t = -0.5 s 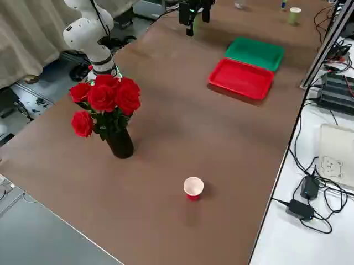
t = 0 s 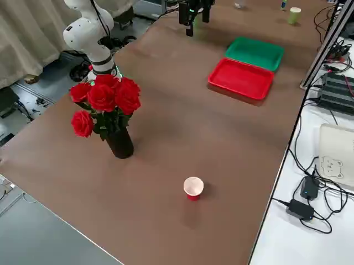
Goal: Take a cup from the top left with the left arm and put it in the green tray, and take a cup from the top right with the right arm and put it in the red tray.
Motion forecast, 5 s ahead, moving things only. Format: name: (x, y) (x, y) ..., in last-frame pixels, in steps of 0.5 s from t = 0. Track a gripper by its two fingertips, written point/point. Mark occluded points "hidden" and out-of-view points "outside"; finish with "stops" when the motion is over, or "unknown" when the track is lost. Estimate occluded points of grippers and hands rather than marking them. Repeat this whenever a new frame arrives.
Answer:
red paper cup: (194, 188) (194, 188) (194, 188) (194, 188) (194, 188) (194, 188) (194, 188) (198, 178) (219, 134) (240, 89) (241, 69)
green paper cup: (294, 15) (294, 15) (294, 15) (294, 15) (294, 15) (292, 14) (287, 11) (284, 8) hidden hidden hidden
left gripper: (190, 35)/(206, 22) (198, 85)/(203, 75) (205, 135)/(200, 128) (202, 159)/(196, 154) (196, 177)/(191, 174) (194, 183)/(190, 181) (193, 181)/(191, 179) (198, 171)/(197, 170) (222, 129)/(222, 127) (246, 86)/(248, 84) (247, 65)/(248, 64)
right gripper: outside outside outside outside (293, 15)/(283, 7) (291, 14)/(284, 6) (288, 11)/(285, 5) (286, 8)/(285, 4) outside outside outside

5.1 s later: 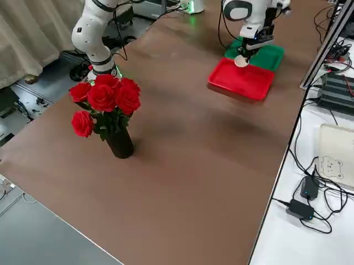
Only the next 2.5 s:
red paper cup: (241, 65) (239, 71) (238, 75) stops
left gripper: (247, 61)/(248, 60) (244, 68)/(246, 67) (240, 72)/(245, 69) (235, 73)/(246, 67) (231, 73)/(246, 64) (228, 73)/(247, 62)

